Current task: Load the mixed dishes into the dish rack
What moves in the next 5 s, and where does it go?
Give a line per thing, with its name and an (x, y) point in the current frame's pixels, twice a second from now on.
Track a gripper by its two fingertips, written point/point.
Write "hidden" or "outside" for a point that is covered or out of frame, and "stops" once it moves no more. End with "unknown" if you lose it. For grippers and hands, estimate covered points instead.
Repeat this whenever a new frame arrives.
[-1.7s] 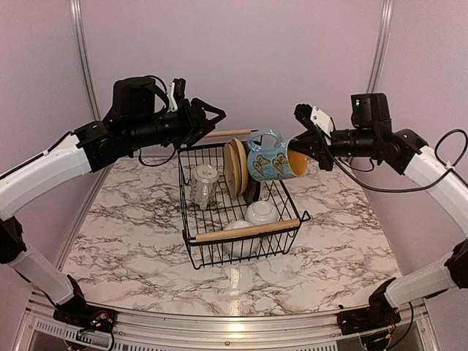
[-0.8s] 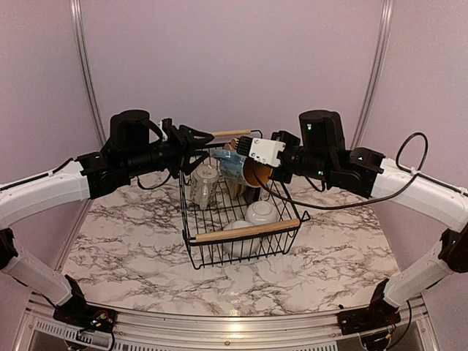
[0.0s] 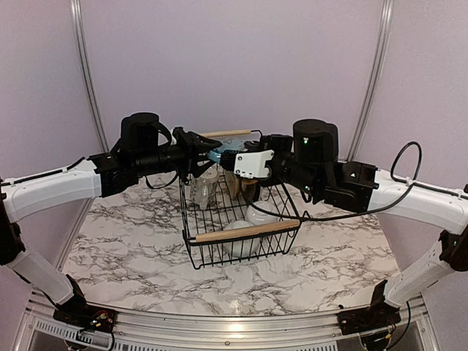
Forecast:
blue butterfly mug: (233, 155) (232, 158) (227, 156) (216, 173) (216, 183) (218, 186) (218, 189) (220, 190) (222, 193) (217, 204) (211, 216)
robot's left gripper: (217, 158)/(220, 144) (214, 160)/(215, 154) (209, 145)/(212, 141) (204, 163)/(208, 163) (210, 181)/(214, 184) (212, 172)/(215, 177) (213, 175)/(215, 179) (214, 175)/(216, 180) (185, 138)/(200, 153) (135, 133)/(151, 143) (128, 136)/(144, 144)
robot's right gripper: (246, 147)/(247, 146) (248, 165)/(250, 147) (271, 180)/(282, 141) (297, 181)/(312, 149) (270, 180)/(267, 149) (248, 181)/(245, 157) (237, 188)/(229, 168) (235, 191)/(228, 174) (231, 196)/(230, 177) (215, 204)/(215, 184) (214, 218)/(214, 198)

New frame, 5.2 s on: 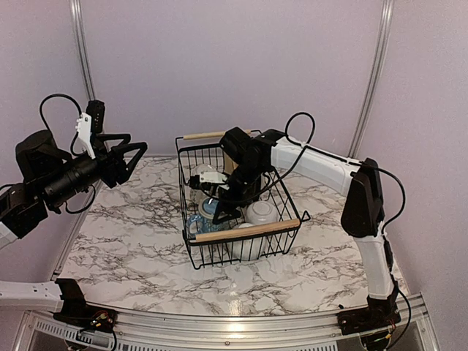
clear glass mug: (204, 186) (204, 186) (204, 186) (204, 186) (204, 186) (203, 186) (201, 186) (199, 187) (199, 190) (200, 194) (204, 198)
robot's left gripper: (129, 137)/(145, 146) (134, 141)/(150, 149) (140, 145)/(157, 155) (143, 147)/(160, 157) (143, 146)/(161, 155) (133, 146)/(151, 153) (133, 149)/(151, 156) (135, 153)/(153, 160) (137, 157)/(154, 164) stops
robot's right gripper: (215, 223)/(213, 202) (217, 230)/(211, 209) (216, 227)/(211, 206) (214, 203)/(211, 179) (201, 180)/(210, 173) (204, 190)/(213, 187) (205, 190)/(210, 189) (208, 192)/(212, 190) (208, 197)/(212, 195) (213, 199)/(216, 197) (220, 203)/(223, 200)

